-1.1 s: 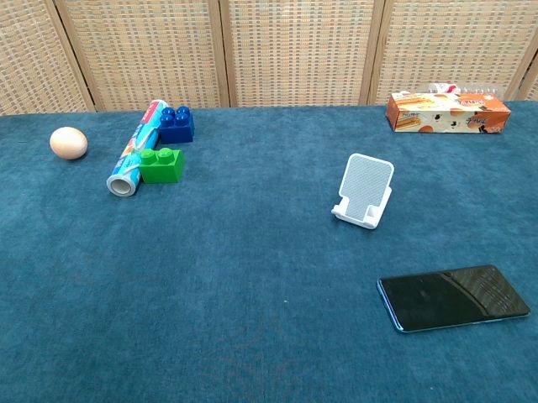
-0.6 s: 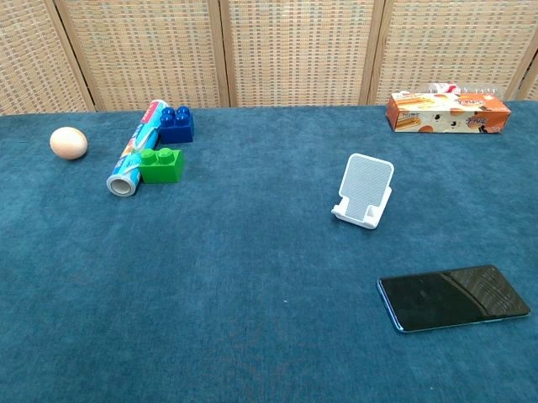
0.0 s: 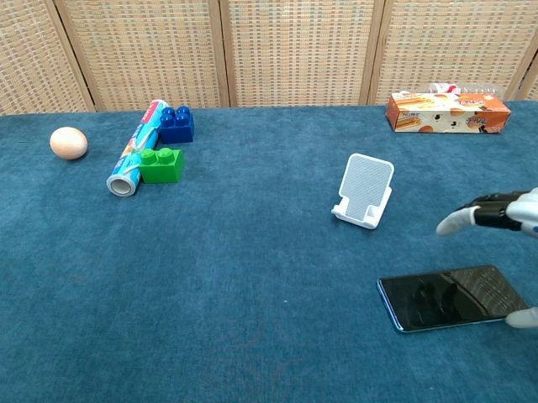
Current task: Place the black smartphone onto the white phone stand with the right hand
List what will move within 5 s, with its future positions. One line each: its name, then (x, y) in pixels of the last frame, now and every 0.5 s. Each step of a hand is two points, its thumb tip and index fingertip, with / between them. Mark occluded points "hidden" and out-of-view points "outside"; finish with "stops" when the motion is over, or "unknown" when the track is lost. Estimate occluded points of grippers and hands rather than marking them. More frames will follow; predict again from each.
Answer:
black smartphone: (452, 298) (452, 298) (452, 298) (455, 301) (460, 288) (449, 216) (406, 131) (392, 146) (386, 154) (380, 164) (377, 166)
right robot hand: (507, 319)/(439, 232) (483, 322)/(422, 244) (479, 333)/(420, 261) (476, 335)/(429, 273) (482, 322)/(433, 260) (471, 244)/(418, 189) (430, 148)/(362, 117) (421, 154)/(355, 145) (414, 163)/(350, 156) (407, 175)/(345, 170) (404, 177)/(341, 171)

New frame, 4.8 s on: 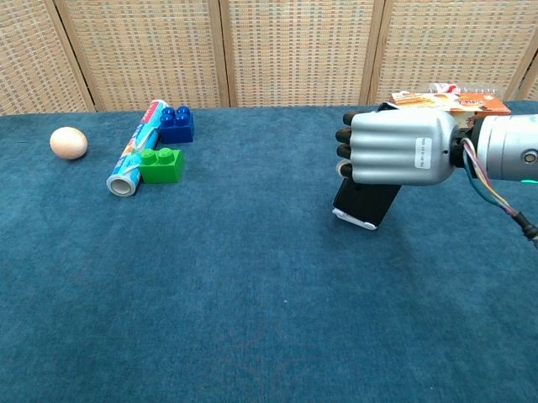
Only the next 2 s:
white phone stand: (364, 191) (364, 191) (368, 195) (371, 199) (372, 200)
right robot hand: (403, 177)/(340, 171) (405, 176)/(342, 169) (402, 174)/(339, 167) (403, 170)/(333, 158) (469, 136)/(398, 89)

